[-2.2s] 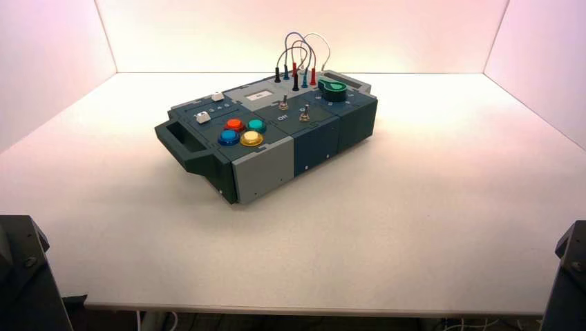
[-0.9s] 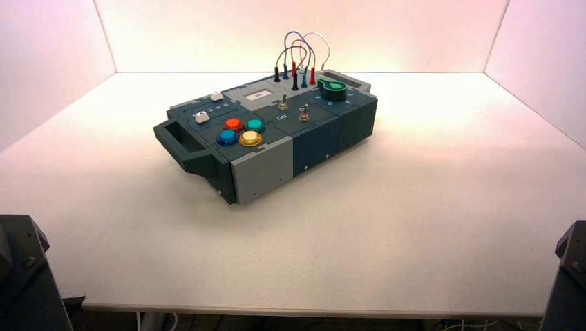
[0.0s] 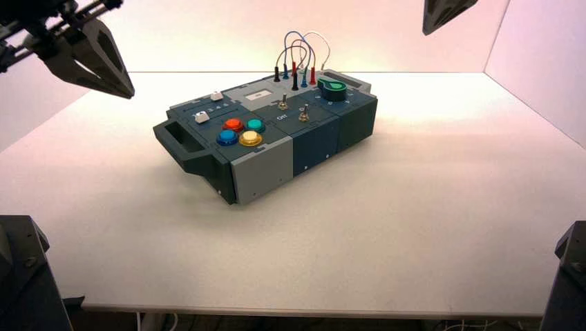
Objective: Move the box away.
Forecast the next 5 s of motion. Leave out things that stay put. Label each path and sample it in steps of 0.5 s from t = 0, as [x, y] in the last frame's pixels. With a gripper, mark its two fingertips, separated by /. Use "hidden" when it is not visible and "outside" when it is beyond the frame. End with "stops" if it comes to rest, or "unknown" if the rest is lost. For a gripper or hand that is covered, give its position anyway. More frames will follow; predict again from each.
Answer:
control box with buttons and handles: [271, 132] [271, 132] [271, 132] [271, 132] [271, 131] [272, 130] [273, 129] [275, 126] [276, 120] stops
robot's left gripper: [121, 88]/[121, 87] [143, 100]/[143, 100] [130, 130]/[185, 101] [140, 146]/[202, 115] [137, 147]/[198, 116] [131, 149]/[188, 120] [136, 138]/[192, 115] [142, 125]/[195, 109] [151, 108]/[200, 98] [155, 105]/[203, 94] [154, 105]/[202, 94]
robot's right gripper: [436, 17]/[437, 17] [424, 16]/[425, 16] [406, 27]/[411, 26] [400, 18]/[407, 17] [398, 25]/[405, 24] [393, 28]/[400, 27] [393, 28]/[400, 27] [393, 34]/[400, 33] [393, 40]/[399, 38] [363, 53]/[398, 45] [355, 64]/[387, 56]

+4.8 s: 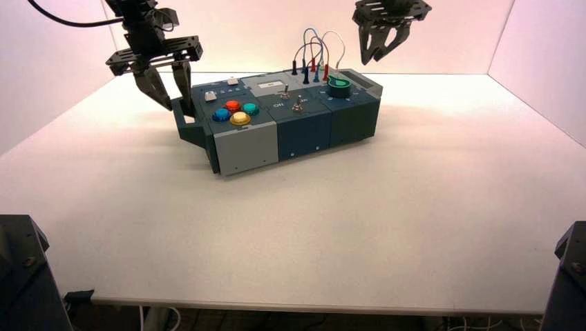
control box with buttons and handles: [277, 117] [277, 117] [278, 117] [284, 115] [296, 107] [301, 103] [301, 103] [312, 104] stops
robot's left gripper: [154, 104]/[202, 93] [154, 104]/[202, 93] [157, 106]/[205, 95] [167, 97]/[212, 87] [193, 83]/[234, 75] [205, 76]/[244, 68] [204, 75]/[243, 67] [204, 79]/[249, 70] [199, 81]/[245, 72] [188, 66]/[237, 56] [195, 64]/[196, 64]
robot's right gripper: [357, 54]/[390, 46] [355, 76]/[386, 68] [357, 88]/[388, 80] [369, 91]/[402, 84] [377, 92]/[411, 85] [380, 90]/[414, 84] [381, 79]/[416, 73] [381, 74]/[416, 68] [383, 61]/[419, 55] [385, 57]/[421, 51] [416, 57]/[424, 56]

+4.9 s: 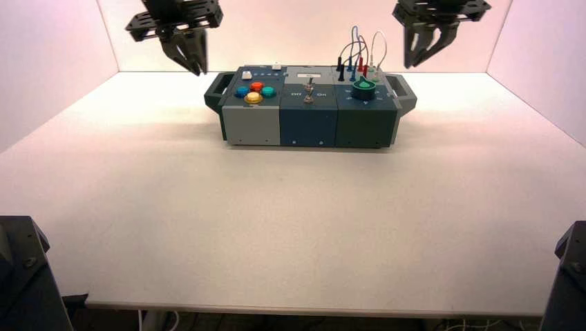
robot's left gripper: [188, 64]/[211, 59] [188, 87]/[188, 87] [200, 113]/[200, 113] [207, 109]/[208, 109] [210, 103]/[211, 103] [211, 102]/[212, 102] [213, 98]/[214, 98] [208, 87]/[208, 87] [199, 32]/[200, 32] outside [146, 12]/[146, 12]
robot's right gripper: [405, 56]/[427, 54] [431, 80]/[432, 80] [424, 102]/[425, 102] [415, 109]/[416, 108] [410, 105]/[410, 105] [408, 103]/[408, 103] [405, 101]/[405, 101] [412, 82]/[413, 82] [424, 22]/[424, 22] outside outside

